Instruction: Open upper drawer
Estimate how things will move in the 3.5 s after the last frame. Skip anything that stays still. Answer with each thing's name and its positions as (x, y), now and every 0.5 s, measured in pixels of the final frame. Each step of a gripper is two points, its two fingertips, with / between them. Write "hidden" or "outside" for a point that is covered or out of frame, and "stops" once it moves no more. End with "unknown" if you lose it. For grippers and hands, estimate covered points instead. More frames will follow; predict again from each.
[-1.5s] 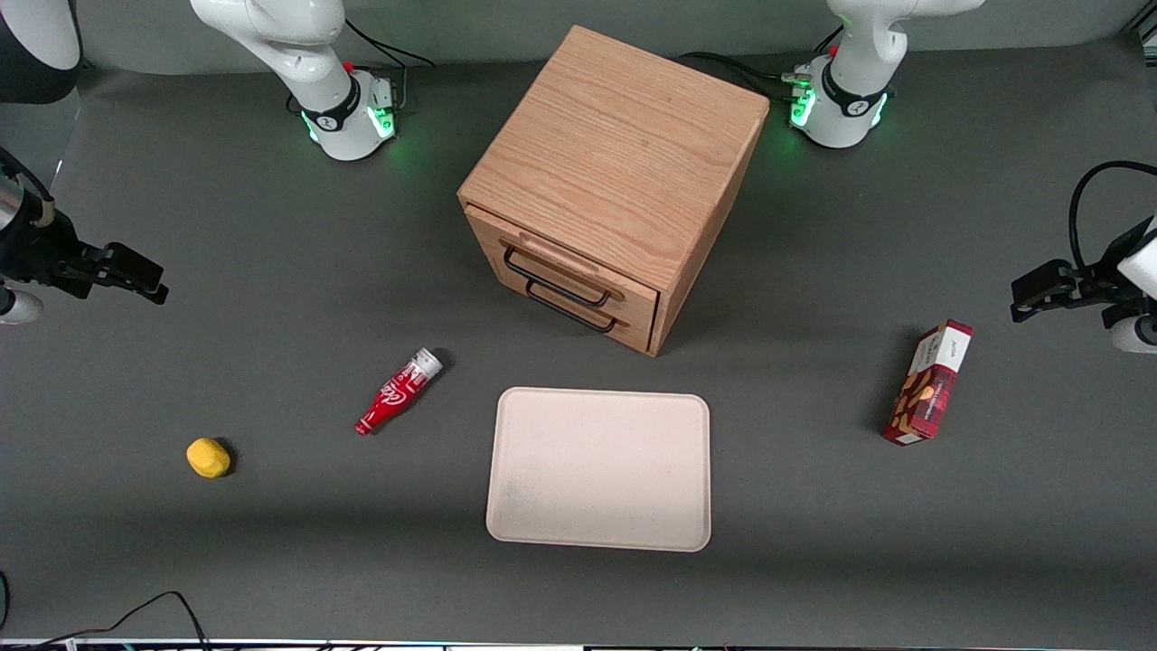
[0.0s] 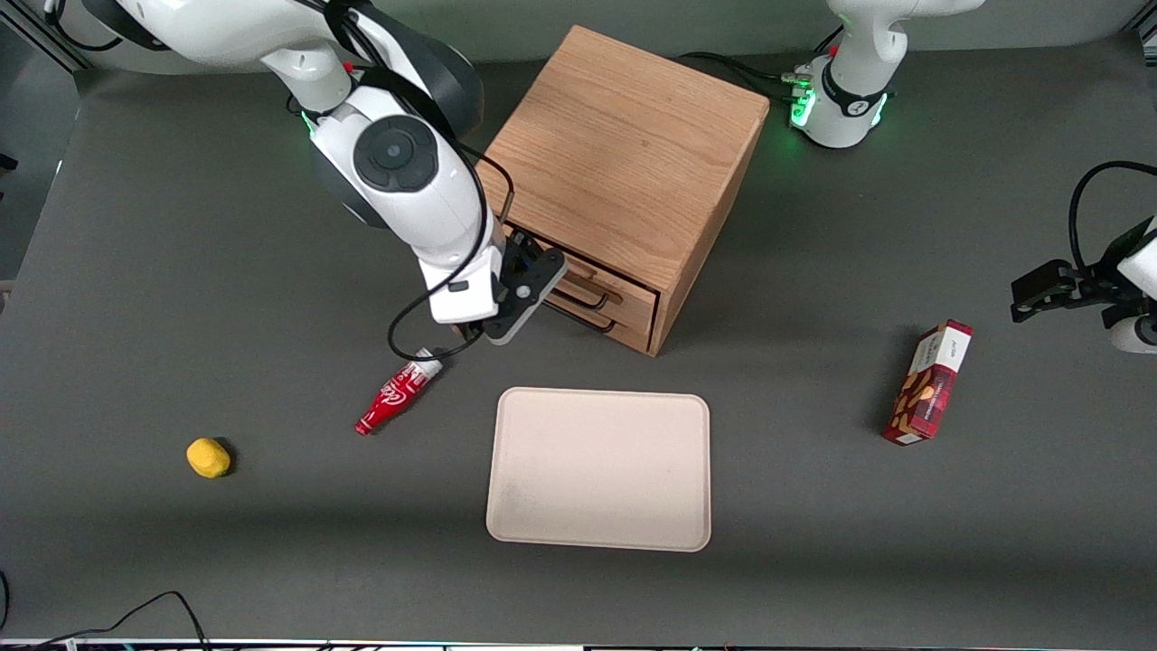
wooden upper drawer: (597, 212) (578, 242) (559, 273) (541, 304) (528, 324) stops
left gripper: (559, 286)/(562, 269) (539, 323)/(542, 307) (519, 360)/(522, 345) (499, 398)/(503, 383) (478, 418)/(480, 404) (429, 418)/(429, 397) (300, 397)/(296, 367) (226, 330)/(223, 305)

